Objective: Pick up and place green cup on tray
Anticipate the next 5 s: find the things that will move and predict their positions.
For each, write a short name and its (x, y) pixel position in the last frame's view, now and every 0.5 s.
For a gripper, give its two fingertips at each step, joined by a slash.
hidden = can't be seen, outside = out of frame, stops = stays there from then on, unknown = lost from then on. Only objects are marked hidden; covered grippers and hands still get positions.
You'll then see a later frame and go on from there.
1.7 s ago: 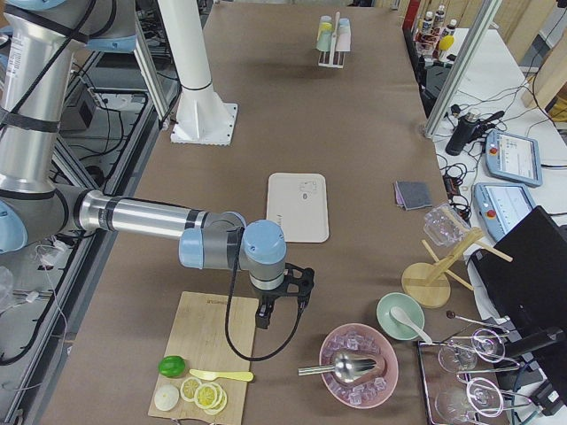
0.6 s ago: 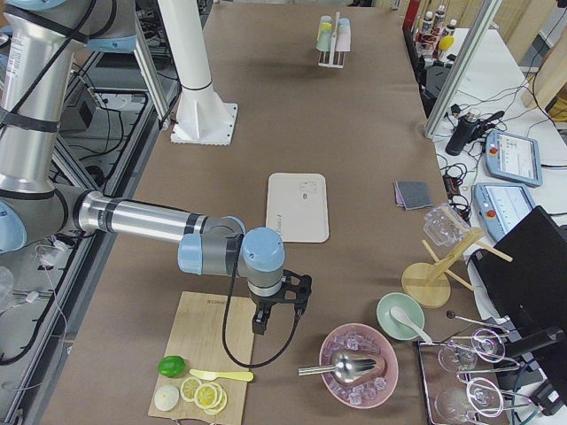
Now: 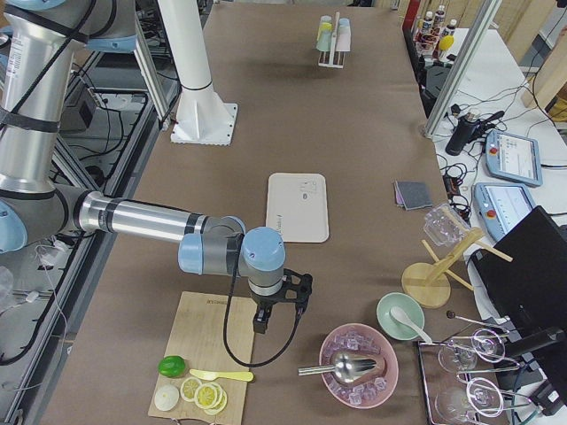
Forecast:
robot's left gripper: outside/(321, 0) outside outside/(319, 1) outside/(312, 3) (324, 9)/(315, 20) (326, 22)/(314, 33) (321, 32)/(306, 43) (312, 38)/(298, 46) (313, 38)/(299, 43) (310, 40)/(300, 40) (309, 43)/(300, 40)
robot's right gripper: (273, 294)/(264, 325) (272, 287)/(264, 319) (275, 280)/(269, 312) (289, 255)/(287, 284) (309, 242)/(306, 268) (314, 219)/(312, 243) (307, 219)/(306, 240) (301, 227)/(301, 244) (299, 233)/(298, 246) (297, 236)/(297, 246) (297, 238)/(297, 243)

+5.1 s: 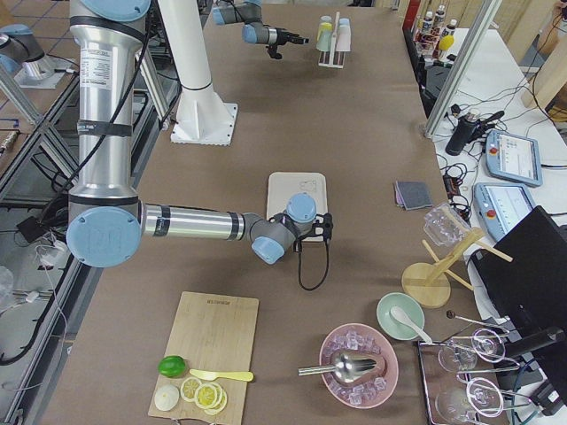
cream rectangular tray: (298, 206) (297, 205) (297, 205) (297, 204) (304, 187) (311, 168) (319, 135) (319, 122) stops
robot's left gripper: (308, 44)/(299, 40) (307, 47)/(299, 42) (308, 47)/(299, 42) (309, 48)/(302, 42) (311, 47)/(303, 41) (313, 47)/(305, 41) (315, 47)/(308, 41) (318, 46)/(311, 40) (323, 46)/(316, 40) stops
robot's right gripper: (297, 239)/(297, 242) (297, 239)/(297, 242) (296, 238)/(296, 242) (295, 238)/(295, 239) (297, 229)/(297, 230) (313, 190)/(313, 191) (317, 155)/(317, 156) (321, 142)/(321, 143) (326, 140)/(327, 141) (325, 143)/(325, 144) (323, 145)/(323, 146)

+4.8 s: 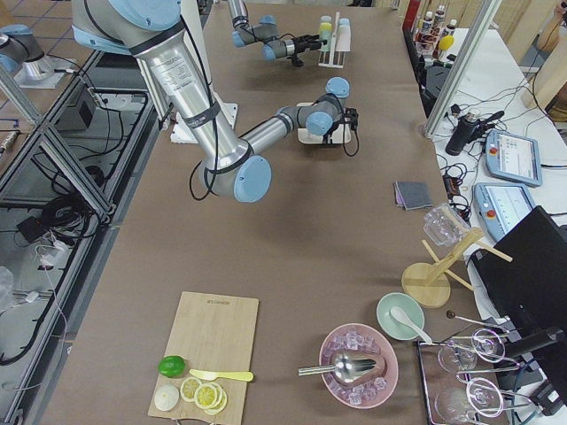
pale green cup: (323, 42) (323, 42) (323, 42) (323, 42) (323, 42) (326, 38) (328, 35) (329, 33) (327, 32) stops
robot's right gripper: (324, 144)/(324, 145) (322, 145)/(322, 146) (321, 148)/(321, 149) (320, 149)/(320, 150) (320, 149)/(320, 150) (321, 146)/(321, 154) (332, 149)/(330, 167) (343, 152)/(341, 170) (349, 176)/(353, 197) (325, 246)/(332, 273) (293, 285)/(293, 317)

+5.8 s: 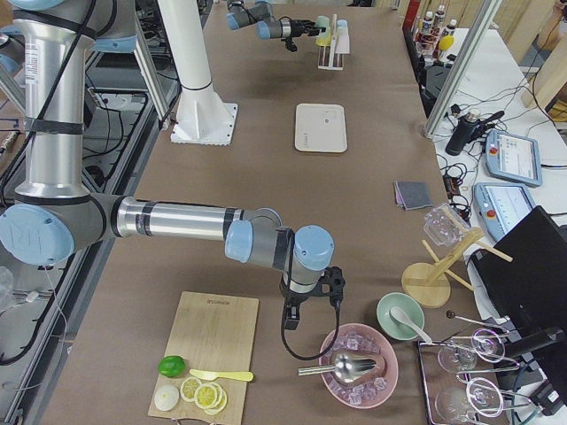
pale green cup: (322, 27) (322, 24) (322, 22) (321, 21) (320, 23) (318, 24) (316, 32) (313, 41) (311, 54) (313, 76) (314, 97)
robot's left gripper: (326, 31)/(321, 26) (328, 23)/(323, 19) (328, 21)/(323, 20) (325, 26)/(320, 29) (325, 26)/(320, 34) (324, 23)/(319, 34) (322, 25)/(315, 38) (318, 42)/(309, 54) (317, 53)/(308, 66) (310, 79)/(299, 88) (319, 104)/(309, 111)
robot's right gripper: (289, 290)/(288, 323) (291, 290)/(290, 322) (291, 291)/(291, 323) (291, 295)/(290, 327) (292, 292)/(292, 325) (291, 293)/(290, 325) (294, 291)/(291, 323) (299, 288)/(297, 320) (301, 291)/(300, 323) stops

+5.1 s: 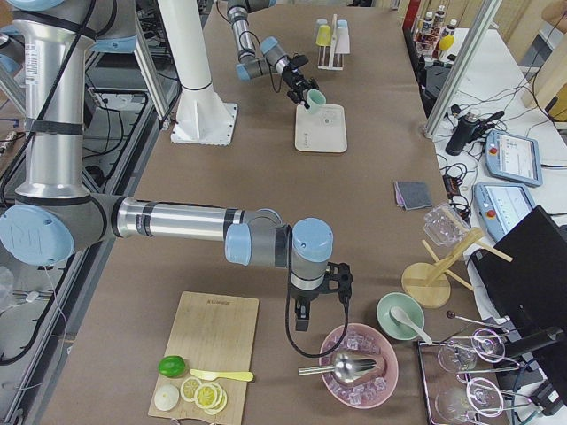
pale green cup: (315, 101) (319, 105) (324, 109) (326, 112) (324, 113) (321, 114) stops
robot's left gripper: (322, 107)/(312, 113) (327, 116)/(316, 121) (330, 116)/(320, 123) (333, 114)/(323, 122) (332, 115)/(321, 122) (327, 114)/(315, 122) (325, 106)/(310, 114) (322, 86)/(306, 92) (331, 69)/(316, 77) (336, 60)/(323, 69) (338, 48)/(329, 56)

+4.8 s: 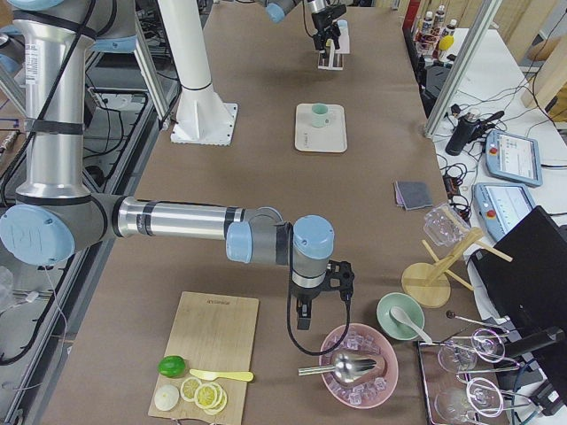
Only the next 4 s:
robot's left gripper: (337, 55)/(325, 63) (347, 30)/(340, 39) (347, 8)/(343, 16) (323, 4)/(324, 11) (320, 1)/(319, 7) outside/(316, 3) stops
robot's right gripper: (302, 292)/(302, 324) (302, 291)/(302, 324) (303, 291)/(303, 323) (302, 290)/(302, 322) (302, 281)/(302, 314) stops

